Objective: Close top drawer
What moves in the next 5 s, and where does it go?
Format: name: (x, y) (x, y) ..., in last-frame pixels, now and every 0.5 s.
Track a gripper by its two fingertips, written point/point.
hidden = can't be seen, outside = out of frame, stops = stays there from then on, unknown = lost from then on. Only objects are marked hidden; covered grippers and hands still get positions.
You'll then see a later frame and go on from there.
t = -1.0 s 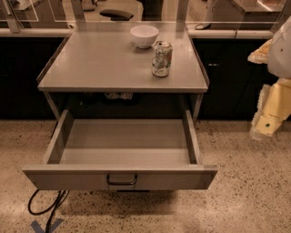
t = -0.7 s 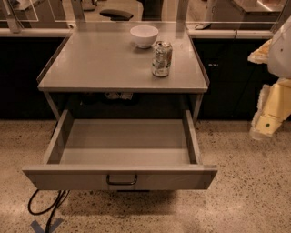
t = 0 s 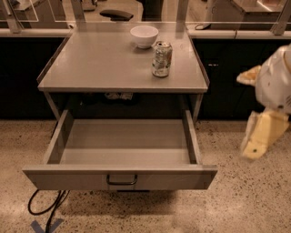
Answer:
gray drawer with black handle: (124, 151) (124, 151) (124, 151) (124, 151) (124, 151) (124, 151) (124, 151) (124, 151) (124, 151) (124, 146) (125, 137)
robot gripper with yellow fingers: (237, 79)/(246, 156) (218, 121)/(223, 190) (208, 157)/(209, 216) (213, 153)/(214, 216) (227, 144)/(228, 214) (209, 159)/(214, 221) (192, 175)/(201, 228) (181, 184)/(191, 231) (181, 181)/(189, 231) (180, 176)/(187, 231) (175, 166)/(181, 220)

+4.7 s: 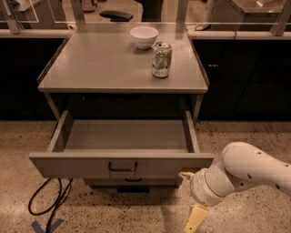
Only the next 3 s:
gray drawer with black handle: (125, 144) (126, 134) (127, 125) (127, 125) (127, 125) (127, 121) (128, 116)
robot gripper with yellow fingers: (179, 174)/(187, 231) (173, 161)/(177, 214) (167, 148)/(168, 195) (168, 148)/(168, 196) (170, 148)/(165, 195) (172, 138)/(162, 180) (174, 128)/(159, 166)

